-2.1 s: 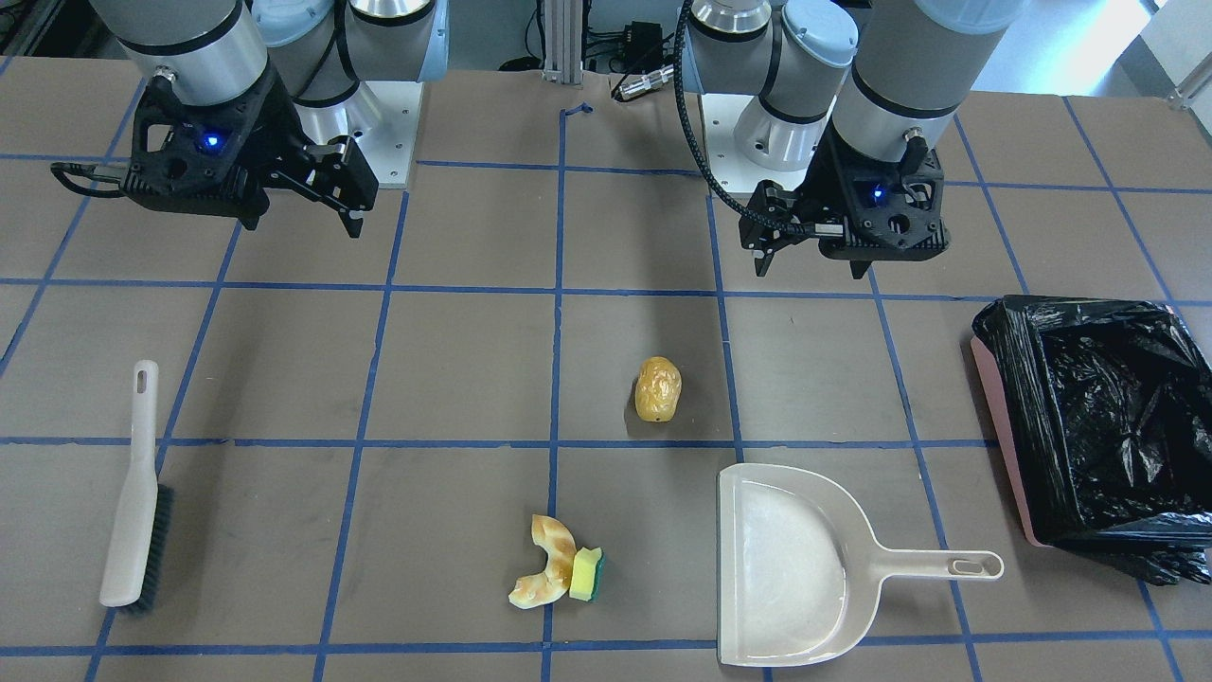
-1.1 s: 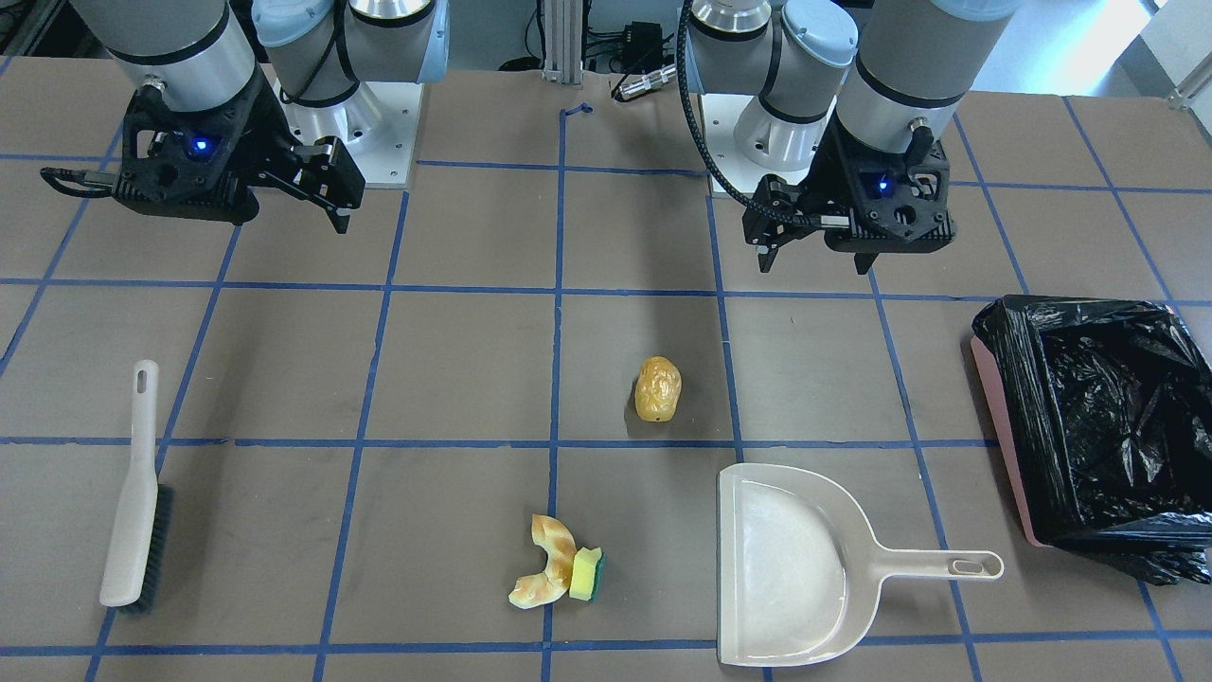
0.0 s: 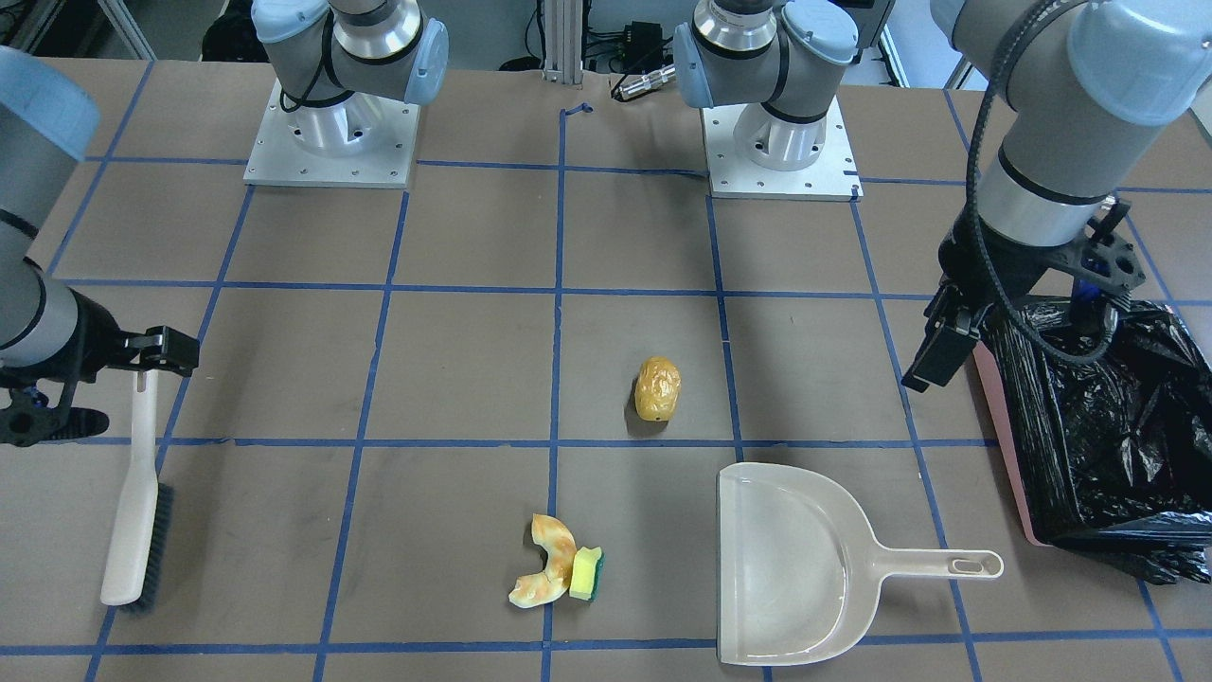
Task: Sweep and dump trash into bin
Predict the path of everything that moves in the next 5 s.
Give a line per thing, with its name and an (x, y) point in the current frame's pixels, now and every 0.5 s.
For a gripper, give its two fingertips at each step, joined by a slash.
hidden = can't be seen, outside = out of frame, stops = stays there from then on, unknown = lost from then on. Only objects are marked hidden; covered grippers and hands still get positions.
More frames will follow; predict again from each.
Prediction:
white hand brush: (136, 504) (136, 504) (136, 504) (136, 504) (136, 504) (130, 508) (176, 512) (311, 514) (411, 519) (458, 528) (507, 538)
beige dustpan: (810, 565) (810, 565) (810, 565) (810, 565) (810, 565) (810, 565) (805, 568) (792, 576) (774, 583) (751, 585) (731, 587)
robot's left gripper: (933, 325)/(912, 388) (936, 434)/(941, 509) (924, 515)/(937, 593) (926, 526)/(941, 604) (923, 525)/(937, 601) (916, 529)/(929, 597) (916, 553)/(922, 580) (918, 560)/(923, 588) (878, 561)/(885, 589) (847, 563)/(854, 591) (837, 568)/(843, 596)
robot's right gripper: (189, 368)/(99, 373) (165, 423)/(79, 427) (190, 401)/(110, 409) (186, 400)/(113, 407) (171, 403)/(132, 406) (163, 403)/(140, 405) (206, 413)/(182, 413) (385, 408)/(363, 404) (446, 405)/(425, 401) (491, 413)/(471, 408) (542, 423)/(522, 419)

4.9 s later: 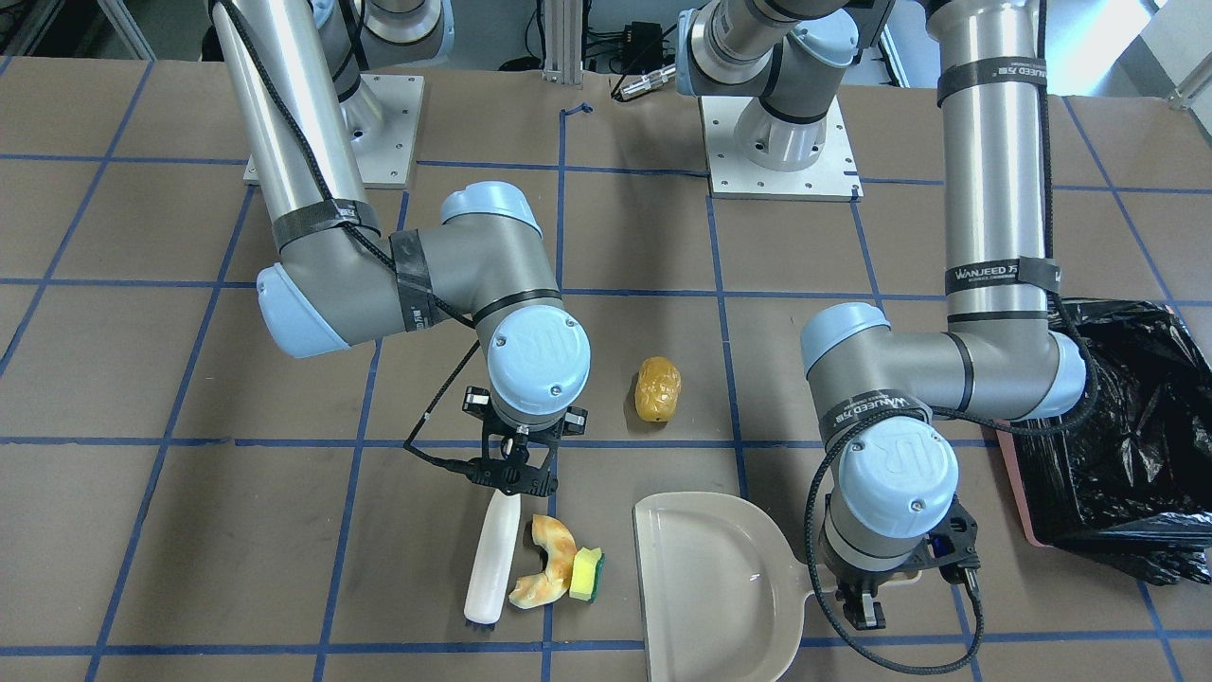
white hand brush: (498, 536) (559, 545) (619, 554) (614, 543) (533, 509) (501, 450) (520, 364) (554, 337) (602, 361) (650, 385) (675, 405)
beige dustpan: (731, 587) (730, 587) (730, 586) (736, 583) (750, 577) (770, 541) (796, 476) (799, 433) (780, 410) (761, 386) (758, 392)
yellow-brown potato: (657, 388) (657, 388) (657, 388) (657, 388) (657, 388) (657, 388) (657, 388) (665, 392) (681, 399) (697, 405) (726, 428)
curved croissant piece: (545, 563) (614, 564) (683, 566) (728, 562) (745, 554) (766, 519) (791, 459) (794, 418) (777, 395) (759, 371) (754, 375)
yellow-green sponge: (587, 572) (655, 584) (723, 596) (768, 599) (785, 593) (805, 557) (829, 493) (830, 449) (809, 424) (788, 400) (784, 403)
robot's left gripper: (838, 568)/(845, 596) (834, 569)/(841, 597) (834, 569)/(841, 597) (832, 567)/(838, 595) (846, 562)/(852, 590) (910, 550)/(917, 579) (922, 473)/(927, 498) (908, 417)/(913, 438) (870, 386)/(874, 406) (857, 375)/(860, 396) (851, 378)/(855, 399)
robot's right gripper: (533, 424)/(514, 420) (597, 423)/(578, 419) (659, 434)/(639, 433) (650, 446)/(630, 447) (558, 416)/(536, 414) (524, 324)/(503, 318) (551, 248)/(532, 240) (611, 238)/(594, 229) (646, 271)/(630, 263) (693, 299)/(676, 294) (732, 323)/(714, 321)

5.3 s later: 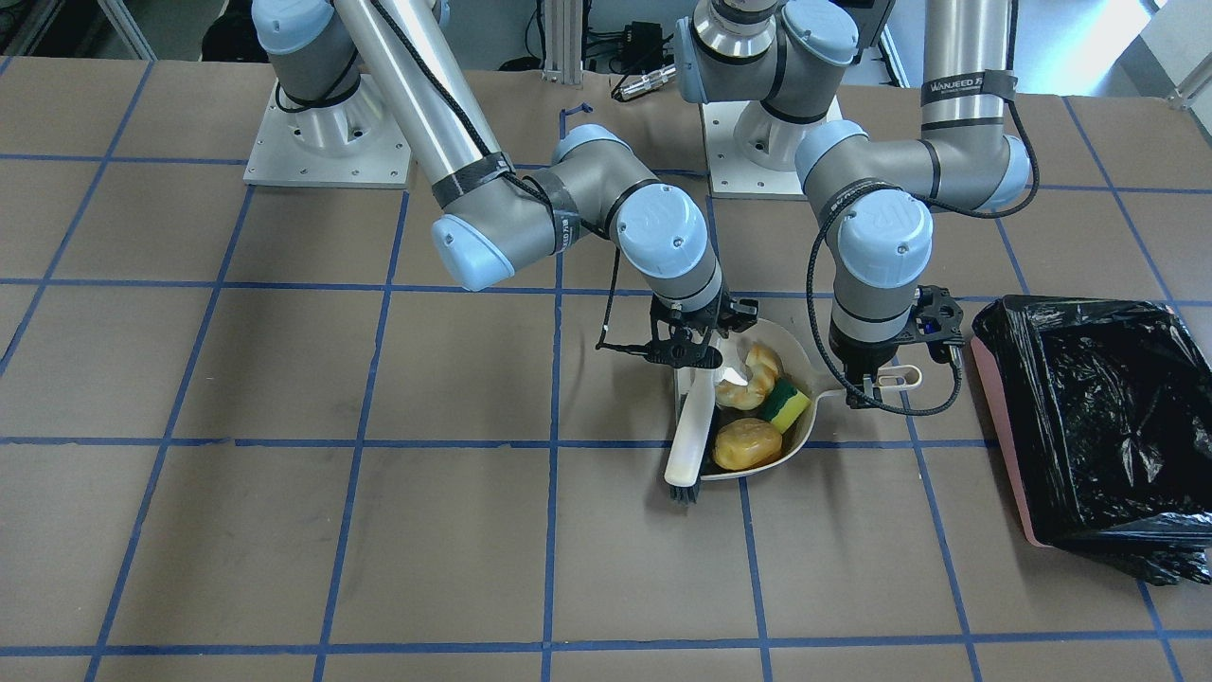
white hand brush: (693, 419) (638, 425) (459, 456) (280, 486) (179, 499) (127, 507) (125, 509) (131, 508) stops
beige dustpan: (756, 396) (749, 403) (769, 415) (809, 427) (921, 432) (1035, 420) (1142, 395) (1168, 403) (1193, 411) (1205, 427) (1207, 450)
yellow-brown potato: (746, 443) (738, 452) (761, 469) (807, 487) (932, 498) (1051, 486) (1154, 450) (1156, 422) (1158, 395) (1135, 382) (1092, 380)
curved croissant piece: (750, 377) (741, 385) (761, 396) (801, 406) (910, 409) (1023, 401) (1129, 383) hidden hidden hidden hidden
yellow-green sponge: (782, 405) (777, 412) (802, 426) (848, 439) (967, 444) (1084, 435) (1190, 413) (1197, 418) (1203, 422) (1184, 427) (1143, 433)
robot's left gripper: (850, 381)/(853, 402) (843, 389)/(847, 410) (847, 393)/(852, 416) (911, 412)/(919, 437) (1020, 422)/(1034, 448) (1175, 411)/(1189, 437) outside outside outside outside outside
robot's right gripper: (724, 328)/(706, 327) (663, 331)/(644, 329) (526, 348)/(505, 346) (330, 377)/(307, 373) (204, 392)/(181, 389) (169, 403)/(146, 403) (165, 404)/(142, 404) (167, 405)/(144, 404) (169, 408)/(147, 407) (182, 414)/(120, 412) (136, 414)/(46, 408)

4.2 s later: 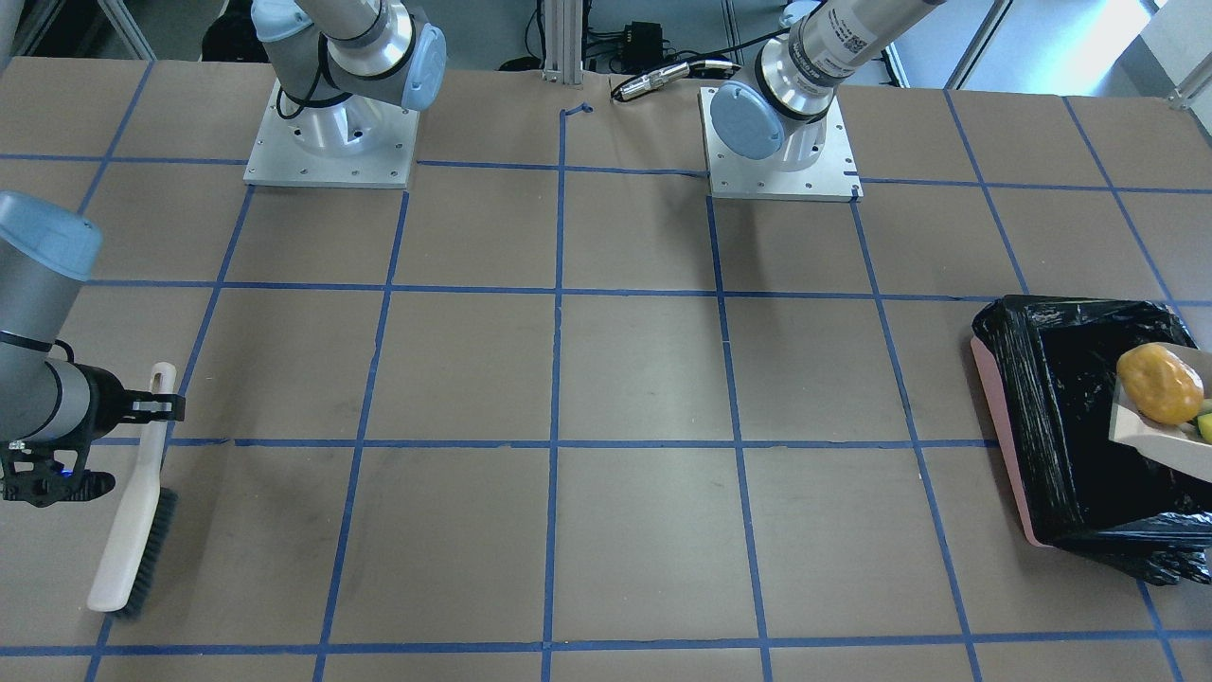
beige dustpan: (1204, 415) (1206, 437) (1207, 460) (1206, 477) (1199, 487) (1166, 490) (1133, 492) (999, 521) (880, 559) (818, 574) (801, 572)
yellow-brown potato: (1159, 383) (1116, 381) (1074, 380) (1051, 379) (1051, 379) (1051, 379) (1051, 379) (1051, 379) hidden hidden hidden
curved croissant piece: hidden hidden hidden (1120, 436) (1078, 426) hidden hidden (1078, 426) hidden hidden hidden
yellow-green sponge: (1206, 424) (1166, 430) (1125, 435) (1104, 438) hidden hidden hidden hidden hidden hidden hidden
robot's left gripper: outside outside outside outside outside outside outside (1141, 519)/(1151, 550) (994, 540)/(1004, 569) (924, 554)/(933, 582) (911, 555)/(918, 583)
robot's right gripper: (172, 411)/(141, 410) (173, 419)/(99, 417) (106, 383)/(7, 375) (96, 277)/outside (242, 253)/(131, 249) (282, 249)/(175, 244) (289, 250)/(183, 246) (292, 251)/(187, 248) (323, 253)/(223, 256) (332, 256)/(235, 260) (332, 256)/(235, 260)

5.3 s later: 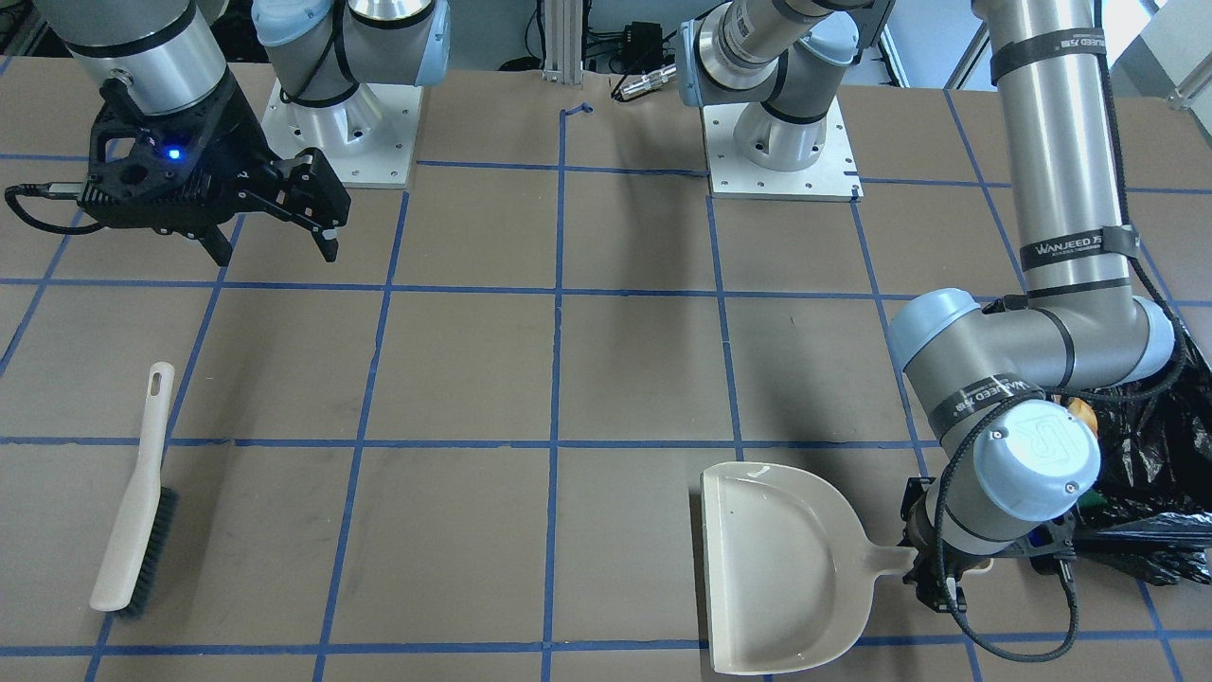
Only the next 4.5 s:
robot's left gripper: (906, 552)/(911, 580) (897, 548)/(902, 576) (887, 543)/(892, 570) (892, 544)/(895, 571) (895, 542)/(899, 576) (909, 541)/(914, 581) (974, 497)/(956, 552) (1014, 370)/(956, 423) (909, 328)/(833, 360) (885, 298)/(798, 308)
robot's right gripper: (332, 257)/(235, 261) (332, 256)/(235, 260) (332, 257)/(235, 260) (333, 257)/(235, 260) (333, 256)/(236, 260) (333, 257)/(236, 260) (333, 257)/(236, 261) (333, 257)/(236, 261) (331, 255)/(233, 259) (307, 256)/(206, 257)

